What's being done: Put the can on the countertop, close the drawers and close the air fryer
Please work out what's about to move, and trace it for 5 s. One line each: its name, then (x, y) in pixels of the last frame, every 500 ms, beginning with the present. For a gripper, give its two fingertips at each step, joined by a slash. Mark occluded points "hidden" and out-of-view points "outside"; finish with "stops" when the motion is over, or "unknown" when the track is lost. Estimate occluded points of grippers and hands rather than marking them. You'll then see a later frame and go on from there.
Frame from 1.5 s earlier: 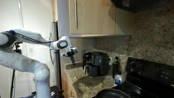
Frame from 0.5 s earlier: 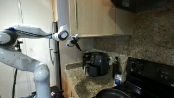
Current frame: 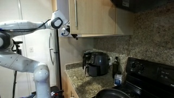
gripper: (78, 39)/(77, 36) (77, 40)/(77, 36) (80, 34)/(80, 29) (82, 30)/(83, 25) (86, 27)/(87, 21) (93, 27)/(95, 22) (95, 28)/(97, 23) (97, 30)/(99, 25) (98, 30)/(100, 25) stops

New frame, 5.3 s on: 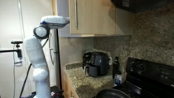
red and silver can: hidden hidden hidden hidden (79, 39) (77, 46) (71, 52) (69, 57) (68, 63) (68, 66) (69, 65)
gripper: (99, 31)/(100, 27) (100, 29)/(100, 28) (96, 26)/(97, 25) (82, 27)/(83, 27) (78, 41)/(79, 41) (78, 44)/(79, 44) (70, 53)/(71, 53) (70, 54)/(71, 54) (68, 63)/(69, 63) (68, 65)/(69, 65) (69, 64)/(70, 64)

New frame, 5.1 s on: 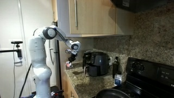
red and silver can: (69, 65) (72, 68) (75, 71) (77, 72) stops
gripper: (69, 63)/(70, 63) (71, 65)/(72, 65) (75, 70)/(76, 70) (75, 70)/(78, 70) (75, 69)/(80, 69) (71, 63)/(76, 63) (69, 59)/(75, 59) (68, 53)/(73, 52) (61, 46)/(67, 43) (57, 43)/(63, 39) (53, 36)/(58, 32)

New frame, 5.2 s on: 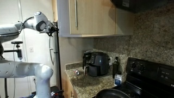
wooden cabinet door: (69, 18) (69, 18) (69, 18) (69, 18) (69, 18) (69, 18) (71, 18) (75, 18) (77, 17) hidden hidden
gripper: (53, 36)/(59, 32) (56, 32)/(61, 29) (54, 30)/(59, 28) (53, 30)/(59, 29) (57, 28)/(62, 27) (59, 28)/(64, 27) (62, 26)/(66, 25) (69, 24)/(72, 22) (78, 27)/(79, 25) (71, 23)/(69, 19) (67, 16)/(63, 10)

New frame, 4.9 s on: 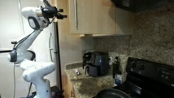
wooden cabinet door: (92, 17) (92, 17) (92, 17) (93, 17) (93, 17) (96, 18) (99, 18) (100, 18) (101, 18) (101, 18) (102, 18)
gripper: (67, 16)/(63, 10) (66, 13)/(60, 8) (65, 12)/(59, 7) (76, 17)/(72, 13) (77, 19)/(76, 15) (77, 24)/(79, 22) (77, 25)/(81, 24) (69, 33)/(75, 34) (66, 37)/(73, 39) (73, 49)/(79, 52) (74, 52)/(79, 54)

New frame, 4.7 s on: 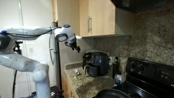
gripper: (74, 50)/(79, 52) (74, 55)/(79, 57) (75, 59)/(79, 62) (78, 67)/(82, 71) (79, 68)/(83, 71) (81, 66)/(85, 69) (82, 68)/(86, 70) (84, 68)/(87, 71) (84, 68)/(88, 70) stops

